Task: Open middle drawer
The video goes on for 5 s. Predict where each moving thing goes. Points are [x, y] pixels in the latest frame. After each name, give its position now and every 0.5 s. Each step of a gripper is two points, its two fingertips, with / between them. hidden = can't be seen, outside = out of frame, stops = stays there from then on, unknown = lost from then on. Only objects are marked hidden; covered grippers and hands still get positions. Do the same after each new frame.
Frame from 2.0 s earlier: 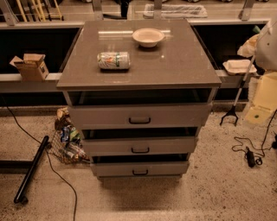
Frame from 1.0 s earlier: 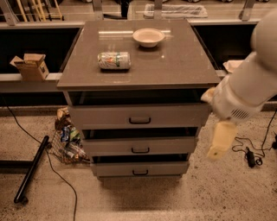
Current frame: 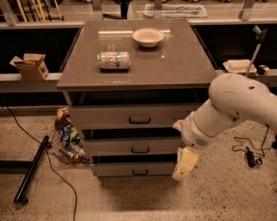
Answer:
robot gripper: [174, 126]/[177, 179] [162, 134]/[168, 181] [156, 139]/[161, 181] [154, 140]/[158, 181] [154, 139]/[158, 180] [155, 135]/[162, 173] [156, 131]/[163, 168] [158, 132]/[162, 167] [160, 133]/[162, 167] [161, 138]/[161, 163] [161, 145]/[162, 155]

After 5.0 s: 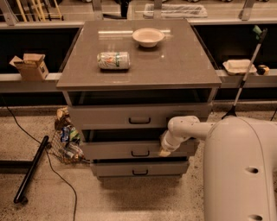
grey drawer with black handle: [140, 144] [140, 145] [140, 146] [140, 147] [140, 147] [140, 147] [140, 147] [140, 148] [140, 150] [140, 153] [141, 155]
robot gripper: [161, 145]/[162, 155] [161, 146]/[162, 156] [161, 148]/[162, 157] [161, 147]/[162, 159] [161, 141]/[162, 165] [161, 137]/[163, 170] [161, 138]/[166, 174] [162, 143]/[168, 177] [163, 150]/[167, 172] [164, 158]/[166, 167] [164, 161]/[167, 171]

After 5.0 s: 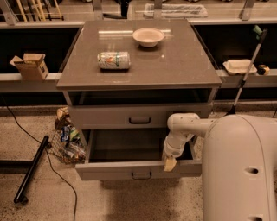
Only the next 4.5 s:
grey drawer with black handle: [141, 155] [141, 155] [141, 155] [141, 155] [141, 155] [141, 157] [141, 160] [141, 164] stops
robot gripper: [164, 161]/[167, 171] [164, 161]/[167, 171] [164, 155]/[168, 174] [166, 152]/[174, 186] [167, 158]/[176, 191] [167, 162]/[174, 186] [169, 172]/[173, 180] [170, 177]/[174, 186] [170, 177]/[174, 186] [169, 173]/[174, 188]

